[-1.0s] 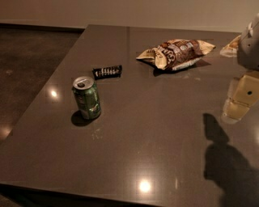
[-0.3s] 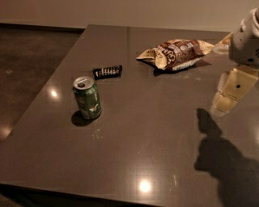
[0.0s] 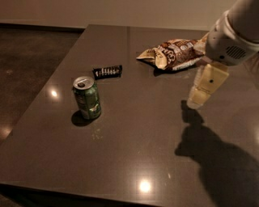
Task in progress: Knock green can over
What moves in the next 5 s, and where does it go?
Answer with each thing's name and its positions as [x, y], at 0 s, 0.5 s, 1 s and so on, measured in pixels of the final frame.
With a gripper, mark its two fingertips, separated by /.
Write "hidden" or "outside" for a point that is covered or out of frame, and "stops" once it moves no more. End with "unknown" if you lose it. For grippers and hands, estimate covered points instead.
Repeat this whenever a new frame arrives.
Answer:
green soda can: [87, 98] [87, 98] [87, 98] [87, 98] [87, 98] [87, 98] [87, 98] [87, 97] [92, 92] [110, 82] [131, 74]
robot gripper: [192, 106]/[195, 48] [159, 101]/[164, 50] [136, 103]/[140, 56] [122, 112]/[122, 60] [112, 116]/[109, 64] [104, 117]/[99, 69] [95, 114]/[89, 74] [90, 107]/[88, 78] [93, 100]/[93, 74] [110, 89]/[111, 65] [130, 81]/[132, 57]

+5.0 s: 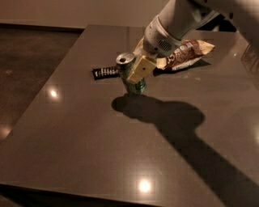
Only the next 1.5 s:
green soda can: [131, 74] [143, 70] [153, 70] [156, 75]
robot gripper: [130, 81]/[132, 57] [143, 79]/[143, 55] [153, 79]/[152, 56] [158, 85]/[156, 62]

